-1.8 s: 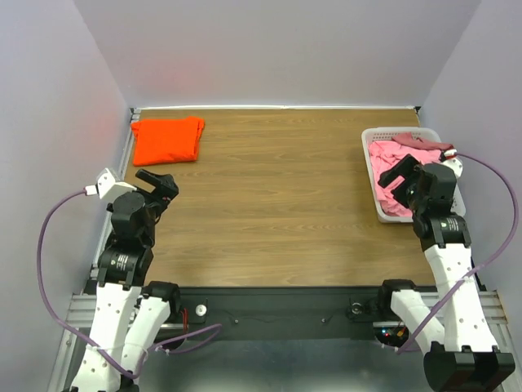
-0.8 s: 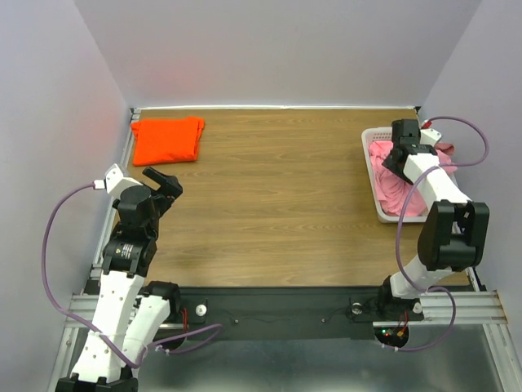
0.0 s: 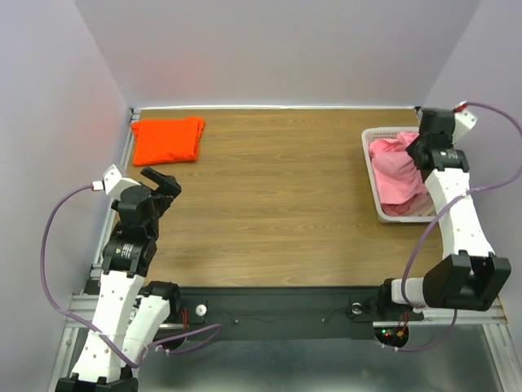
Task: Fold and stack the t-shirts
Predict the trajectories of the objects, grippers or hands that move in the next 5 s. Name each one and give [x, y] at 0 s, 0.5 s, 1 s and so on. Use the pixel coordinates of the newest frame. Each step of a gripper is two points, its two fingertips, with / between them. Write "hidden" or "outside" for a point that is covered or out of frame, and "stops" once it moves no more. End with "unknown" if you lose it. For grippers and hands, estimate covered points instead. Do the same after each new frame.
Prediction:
pink t-shirt: [402, 169] [395, 108] [231, 140] [283, 184] [283, 184] [283, 184] [283, 184] [283, 182] [280, 170] [263, 148] [232, 177]
robot's left gripper: [152, 198]/[173, 177] [153, 198]/[173, 177] [153, 199]/[174, 178] [166, 202]/[186, 183] [192, 207]/[213, 192] [202, 186]/[221, 175] [217, 177]/[217, 177] [212, 174]/[212, 174] [202, 155]/[202, 155] [154, 120]/[154, 120] [78, 131]/[78, 131]
robot's right gripper: [422, 150]/[422, 150] [366, 55]/[366, 55] [273, 83]/[273, 83] [319, 170]/[344, 178] [322, 160]/[349, 165] [298, 145]/[323, 142] [294, 150]/[312, 146] [307, 148]/[307, 147] [326, 114]/[326, 114] [372, 87]/[372, 87] [381, 101]/[381, 101]

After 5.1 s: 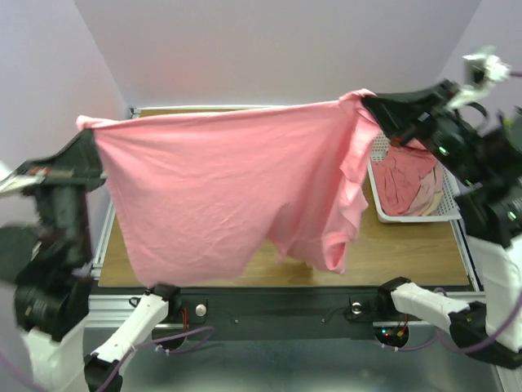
pink t-shirt: [228, 186] [256, 225] [263, 223] [265, 223] [266, 222] [268, 220] [268, 219] [269, 211] [276, 203] stops
robot's left gripper: [96, 122]/[96, 122] [162, 166]/[184, 152] [159, 155]/[183, 138] [172, 198]/[195, 183] [175, 203]/[198, 189] [175, 205]/[197, 190] [177, 201]/[199, 187] [184, 188]/[205, 177] [193, 170]/[214, 161] [191, 164]/[214, 153] [170, 233]/[191, 214]
robot's right gripper: [362, 91]/[362, 91] [293, 130]/[313, 128] [297, 142]/[321, 139] [287, 174]/[310, 174] [280, 148]/[302, 150] [291, 124]/[315, 126] [302, 161]/[327, 164] [309, 162]/[332, 167] [320, 148]/[342, 155] [320, 144]/[343, 151] [312, 172]/[337, 176]

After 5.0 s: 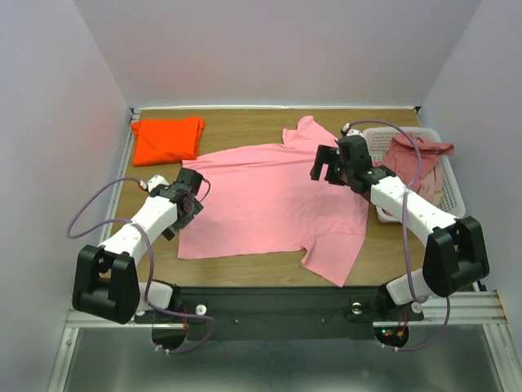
pink t-shirt: [278, 202] [278, 202] [278, 202] [278, 202] [278, 202] [278, 202] [278, 202] [278, 202] [278, 200] [276, 194] [275, 184]
robot's left gripper: [170, 233]/[191, 214] [171, 255]/[186, 231] [188, 260]/[201, 236] [190, 257]/[199, 240] [193, 248]/[193, 248] [194, 245]/[194, 245] [196, 245]/[196, 245] [197, 245]/[197, 245] [200, 246]/[200, 246] [198, 233]/[198, 233] [192, 218]/[192, 218]
robot's right gripper: [312, 172]/[337, 176] [317, 174]/[343, 180] [318, 175]/[343, 181] [319, 176]/[344, 182] [321, 178]/[347, 184] [307, 235]/[334, 237] [330, 279]/[353, 285] [334, 279]/[336, 280] [340, 268]/[340, 268] [334, 227]/[334, 227] [330, 186]/[330, 186]

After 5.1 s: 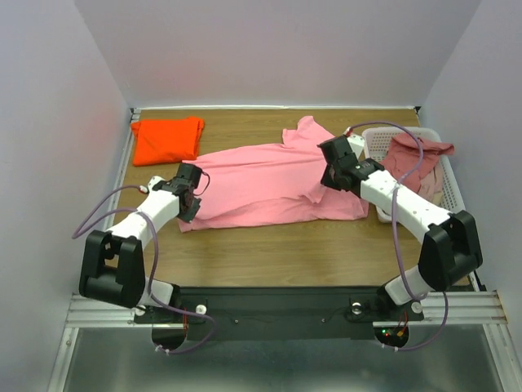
pink t-shirt: [276, 181] [275, 178] [274, 176] [274, 175] [274, 175] [274, 175] [274, 175] [274, 175] [274, 175] [281, 187] [284, 201]
robot's left gripper: [192, 215]/[192, 215] [190, 203]/[190, 203] [189, 197]/[189, 197] [187, 198]/[191, 192] [180, 199]/[197, 180] [186, 209]/[205, 191] [189, 208]/[208, 191] [188, 208]/[207, 190] [187, 209]/[206, 192] [186, 216]/[205, 198] [190, 229]/[210, 212]
robot's right gripper: [331, 180]/[331, 180] [332, 169]/[332, 169] [336, 164]/[336, 164] [336, 161]/[336, 161] [318, 156]/[339, 162] [298, 175]/[320, 182] [291, 172]/[312, 179] [283, 145]/[303, 155] [313, 177]/[335, 187] [323, 203]/[345, 216] [332, 227]/[353, 242]

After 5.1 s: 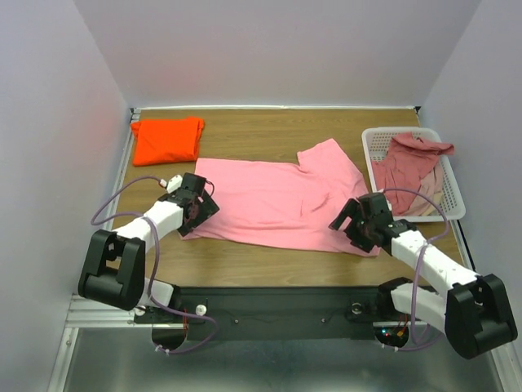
pink t-shirt: [285, 203] [287, 215] stops
robot's left gripper: [192, 231]/[213, 215] [193, 249]/[214, 231] [191, 209]/[214, 191] [185, 185]/[204, 171] [190, 179]/[203, 170] [197, 176]/[197, 176] [197, 177]/[197, 177] [197, 176]/[197, 176] [196, 179]/[196, 179] stops
robot's right gripper: [331, 228]/[352, 243] [337, 242]/[360, 257] [330, 195]/[353, 208] [321, 154]/[345, 166] [318, 152]/[342, 163] [319, 139]/[343, 149] [321, 131]/[341, 137] [328, 140]/[340, 142] [331, 141]/[331, 141] [334, 144]/[334, 144] [325, 136]/[336, 138]

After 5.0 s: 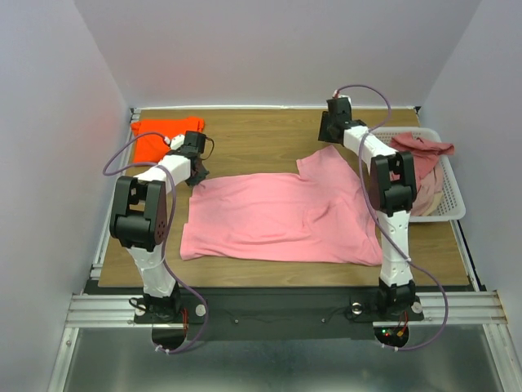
pink t-shirt: [287, 215] [287, 215] [287, 215] [287, 215] [287, 216] [285, 223] [283, 230] [282, 231] stops
robot's left gripper: [197, 181]/[197, 181] [197, 181]/[197, 181] [198, 182]/[198, 182] [198, 182]/[198, 182] [198, 187]/[198, 187] [192, 197]/[192, 197] [187, 208]/[187, 208] [174, 222]/[194, 203] [200, 204]/[222, 188] [199, 215]/[221, 201] [192, 214]/[214, 199]
robot's right gripper: [325, 136]/[336, 137] [327, 141]/[335, 142] [330, 145]/[339, 146] [333, 146]/[333, 146] [343, 156]/[343, 156] [356, 178]/[356, 178] [371, 209]/[371, 209] [361, 217]/[383, 235] [321, 207]/[343, 217] [303, 209]/[325, 216] [305, 241]/[326, 247]

